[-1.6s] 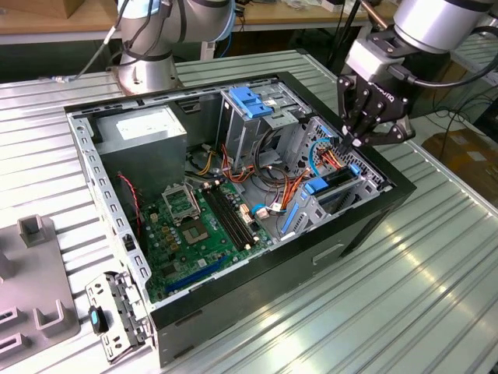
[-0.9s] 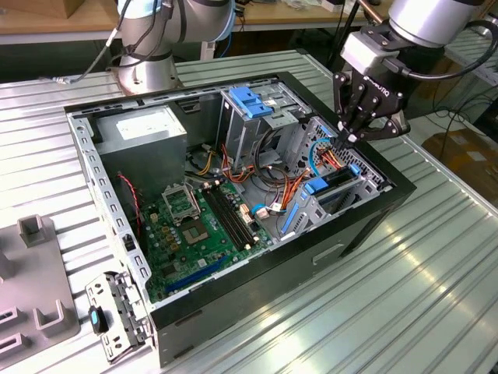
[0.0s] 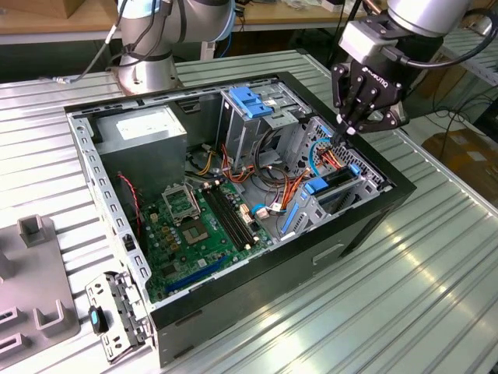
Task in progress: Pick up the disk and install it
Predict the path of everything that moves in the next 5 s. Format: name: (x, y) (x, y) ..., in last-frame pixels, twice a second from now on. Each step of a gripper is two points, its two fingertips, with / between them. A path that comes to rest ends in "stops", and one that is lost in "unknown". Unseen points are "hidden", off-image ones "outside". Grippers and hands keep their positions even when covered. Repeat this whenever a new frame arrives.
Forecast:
gripper: (341, 137)/(342, 137) (341, 135)/(341, 136) (341, 135)/(342, 136) (338, 133)/(344, 139) (335, 132)/(344, 142) (336, 137)/(345, 146) (340, 143)/(345, 148) (340, 145)/(345, 150) (340, 147)/(345, 151) (342, 150)/(342, 150) (340, 149)/(346, 155)

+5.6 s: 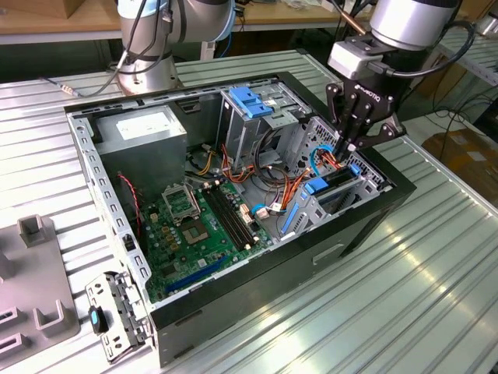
gripper: (341, 153)/(344, 155) (336, 158)/(338, 161) (336, 158)/(338, 161) (334, 159)/(337, 161) (335, 160)/(338, 162) (336, 162)/(339, 164) stops

